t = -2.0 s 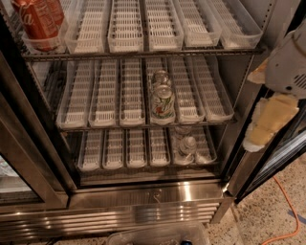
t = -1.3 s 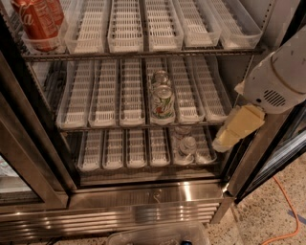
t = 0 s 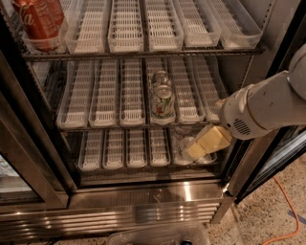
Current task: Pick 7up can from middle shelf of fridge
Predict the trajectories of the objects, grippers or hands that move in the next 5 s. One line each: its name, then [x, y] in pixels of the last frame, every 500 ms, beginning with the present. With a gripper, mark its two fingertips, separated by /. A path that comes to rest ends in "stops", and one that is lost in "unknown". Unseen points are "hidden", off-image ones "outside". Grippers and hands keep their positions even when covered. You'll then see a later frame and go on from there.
robot gripper with yellow fingers: [185, 155]/[217, 104] [177, 159]/[210, 113] [166, 168]/[204, 129] [151, 165]/[193, 133] [145, 156]/[190, 128] [143, 149]/[189, 124] [141, 146]/[189, 122] [140, 144]/[188, 120] [139, 139]/[189, 116] [138, 134]/[190, 112] [136, 128]/[191, 108]

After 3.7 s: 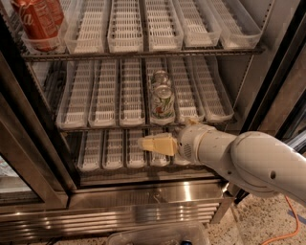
robot gripper with yellow fingers: [140, 143]/[188, 119] [138, 138]/[189, 115] [137, 132]/[190, 111] [137, 126]/[191, 106] [138, 123]/[191, 104] [136, 122]/[190, 104] [133, 120]/[187, 104] [132, 119]/[185, 103] [130, 118]/[184, 101] [137, 112]/[180, 100] [143, 105]/[177, 98]

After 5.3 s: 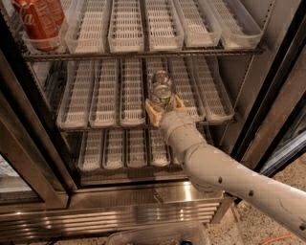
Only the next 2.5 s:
7up can: [162, 103] [162, 103] [162, 98] [162, 92] [162, 85] [165, 91]
robot gripper with yellow fingers: [148, 101]/[175, 97] [148, 101]/[174, 97] [148, 96]/[175, 93] [148, 90]/[175, 87] [148, 85]/[176, 79] [151, 92]/[180, 86]

